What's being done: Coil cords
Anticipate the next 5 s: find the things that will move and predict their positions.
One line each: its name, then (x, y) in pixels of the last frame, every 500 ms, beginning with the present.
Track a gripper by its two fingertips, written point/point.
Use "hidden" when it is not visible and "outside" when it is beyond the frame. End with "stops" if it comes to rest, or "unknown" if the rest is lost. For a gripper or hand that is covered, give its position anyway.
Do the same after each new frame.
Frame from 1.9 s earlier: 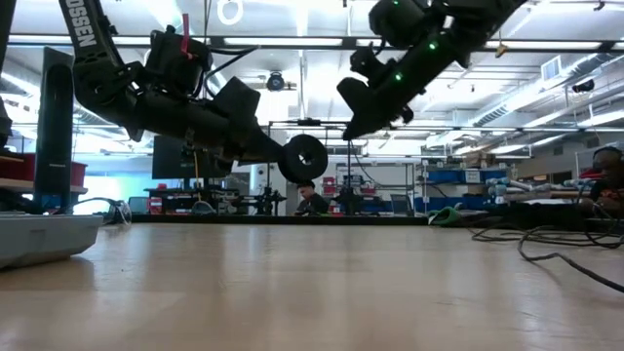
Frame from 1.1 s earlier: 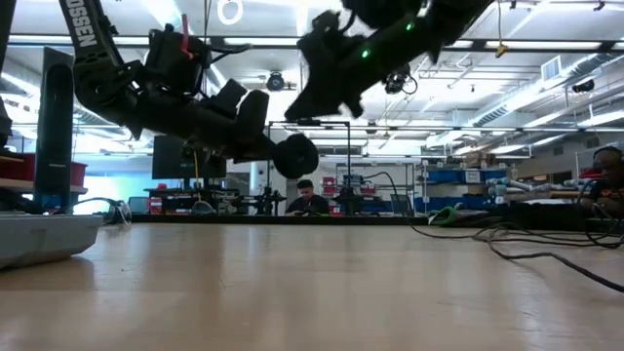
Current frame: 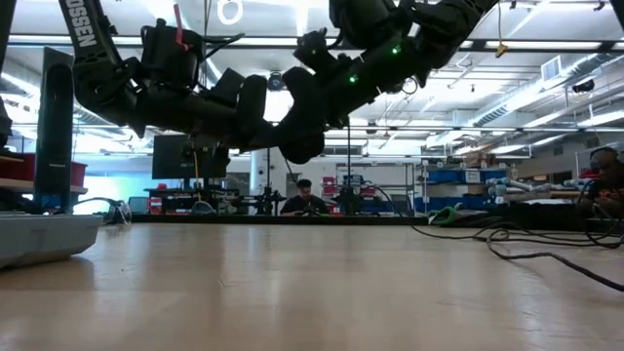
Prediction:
black spool: (301, 142) (300, 152) (301, 148) (304, 136) (297, 137) (292, 139) (293, 138) (293, 136) (294, 134) stops
robot's left gripper: (290, 140)/(290, 140) (288, 151)/(288, 151) (290, 144)/(290, 144) (295, 128)/(295, 128) (281, 141)/(281, 141) (280, 140)/(280, 140) (280, 139)/(280, 139) (281, 136)/(281, 136) (281, 136)/(281, 136) (281, 132)/(281, 132) (284, 131)/(284, 131)
robot's right gripper: (274, 134)/(274, 134) (296, 104)/(296, 104) (282, 118)/(282, 118) (297, 168)/(297, 168) (316, 193)/(317, 193) (338, 201)/(340, 202) (313, 194)/(319, 200) (305, 220)/(309, 221) (312, 199)/(313, 199) (304, 220)/(308, 223) (328, 227)/(329, 227)

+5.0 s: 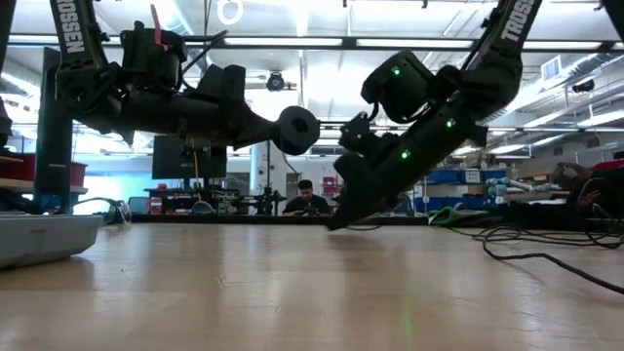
black spool: (296, 131) (293, 158) (289, 174) (293, 154) (275, 142) (270, 140) (271, 140) stops
thin black cord: (482, 237) (480, 235) (455, 248) (452, 242) (452, 239) (452, 239) (451, 240) (450, 240) (446, 248) (451, 242) (452, 240)
robot's left gripper: (284, 131)/(284, 131) (281, 158)/(281, 158) (278, 173)/(279, 173) (285, 149)/(285, 149) (260, 139)/(260, 139) (258, 140)/(258, 140) (259, 140)/(259, 140) (259, 140)/(259, 140) stops
robot's right gripper: (334, 226)/(334, 226) (356, 169)/(356, 169) (288, 135)/(288, 135) (276, 194)/(277, 194) (285, 203)/(287, 204) (301, 206)/(303, 208) (301, 205)/(305, 209) (315, 231)/(316, 232) (333, 186)/(333, 186) (319, 133)/(319, 133) (345, 170)/(346, 170)

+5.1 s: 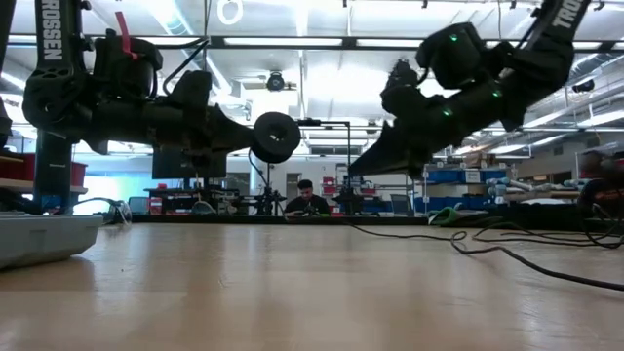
black spool: (275, 137) (277, 128) (277, 128) (277, 128) (277, 132) (276, 157) (283, 159) (285, 161) (287, 149) (287, 146) (288, 141)
thin black cord: (452, 240) (452, 240) (452, 240) (452, 240) (435, 247) (432, 241) (427, 244) stops
robot's left gripper: (263, 138)/(263, 138) (265, 128)/(265, 128) (265, 129)/(265, 129) (265, 130)/(265, 130) (265, 134)/(265, 134) (262, 160)/(262, 160) (277, 156)/(277, 156) (271, 162)/(272, 162) (275, 149)/(275, 149) (274, 153)/(274, 153) (277, 136)/(277, 136)
robot's right gripper: (350, 171)/(351, 172) (345, 172)/(346, 173) (329, 196)/(329, 195) (328, 225)/(328, 225) (352, 191)/(352, 191) (309, 120)/(309, 120) (279, 130)/(279, 130) (285, 138)/(285, 138) (328, 169)/(328, 169) (337, 184)/(337, 184) (345, 181)/(345, 181)

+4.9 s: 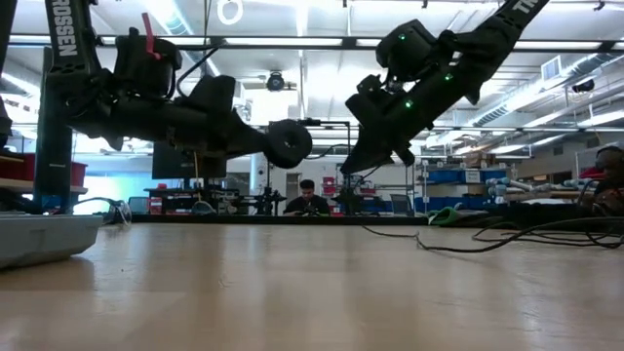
black spool: (288, 142) (291, 137) (294, 168) (304, 166) (314, 165) (306, 166) (296, 166) (293, 160) (295, 154) stops
robot's left gripper: (276, 142)/(276, 142) (278, 139)/(278, 139) (283, 166)/(283, 166) (293, 167)/(293, 167) (309, 152)/(309, 152) (297, 166)/(297, 166) (283, 161)/(283, 161) (283, 156)/(283, 156) (284, 150)/(284, 150) stops
robot's right gripper: (342, 174)/(342, 174) (345, 170)/(345, 170) (316, 135)/(316, 135) (305, 111)/(305, 111) (279, 124)/(279, 124) (288, 129)/(290, 131) (296, 148)/(301, 150) (302, 158)/(307, 161) (332, 170)/(337, 174) (331, 214)/(335, 218) (329, 212)/(334, 219)

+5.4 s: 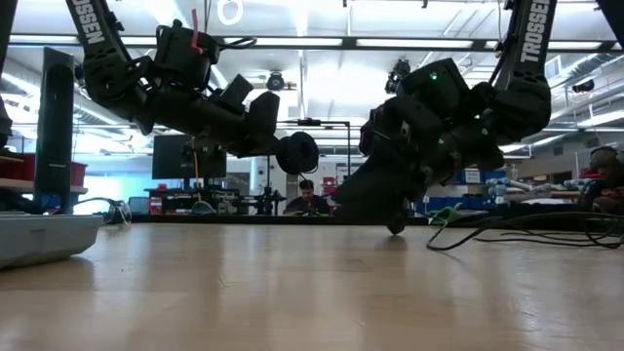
black spool: (297, 153) (298, 155) (301, 151) (303, 149) (305, 149) (308, 157) (298, 154) (287, 152) (273, 140) (272, 137) (276, 132)
thin black cord: (428, 244) (428, 236) (428, 234) (428, 234) (428, 234) (431, 234) (429, 234) (428, 234) (427, 234) (438, 236) (440, 236)
robot's left gripper: (287, 149)/(287, 149) (288, 152)/(288, 152) (291, 148)/(291, 148) (293, 146)/(293, 146) (294, 146)/(294, 146) (297, 154)/(297, 154) (289, 166)/(289, 166) (288, 148)/(288, 148) (261, 138)/(261, 138) (260, 135)/(260, 135) (265, 130)/(265, 130)
robot's right gripper: (337, 201)/(336, 218) (360, 192)/(364, 202) (324, 187)/(331, 193) (290, 201)/(298, 207) (322, 217)/(322, 217) (354, 162)/(354, 162) (302, 120)/(302, 120) (284, 177)/(284, 177) (295, 188)/(296, 188) (322, 213)/(323, 213) (333, 193)/(334, 194)

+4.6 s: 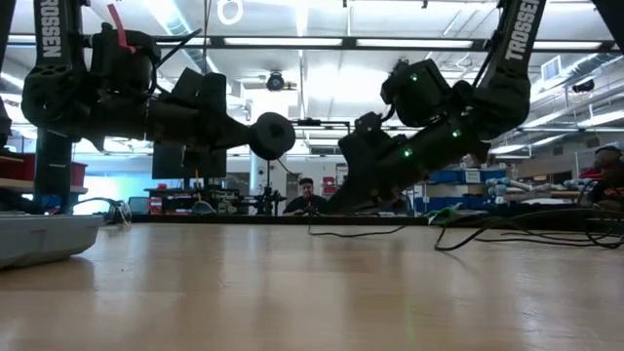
black spool: (272, 137) (276, 131) (278, 129) (278, 129) (278, 129) (278, 126) (278, 126) (279, 125) (283, 134) (288, 146) (293, 158)
thin black cord: (440, 236) (440, 236) (440, 236) (440, 236) (438, 236) (438, 236) (438, 236) (438, 236) (434, 238) (429, 240) (424, 242)
robot's left gripper: (260, 135)/(260, 135) (266, 129)/(266, 129) (266, 128)/(266, 128) (266, 128)/(266, 128) (266, 128)/(266, 128) (266, 126)/(266, 126) (266, 126)/(266, 125) (266, 125)/(266, 125) (267, 126)/(267, 126) (268, 133)/(268, 133) (282, 160)/(282, 160)
robot's right gripper: (325, 211)/(327, 211) (333, 193)/(334, 194) (333, 193)/(335, 195) (314, 193)/(321, 197) (307, 205)/(314, 208) (309, 202)/(310, 202) (309, 204)/(312, 206) (292, 205)/(298, 208) (305, 227)/(305, 227) (347, 172)/(347, 172) (306, 113)/(306, 113)

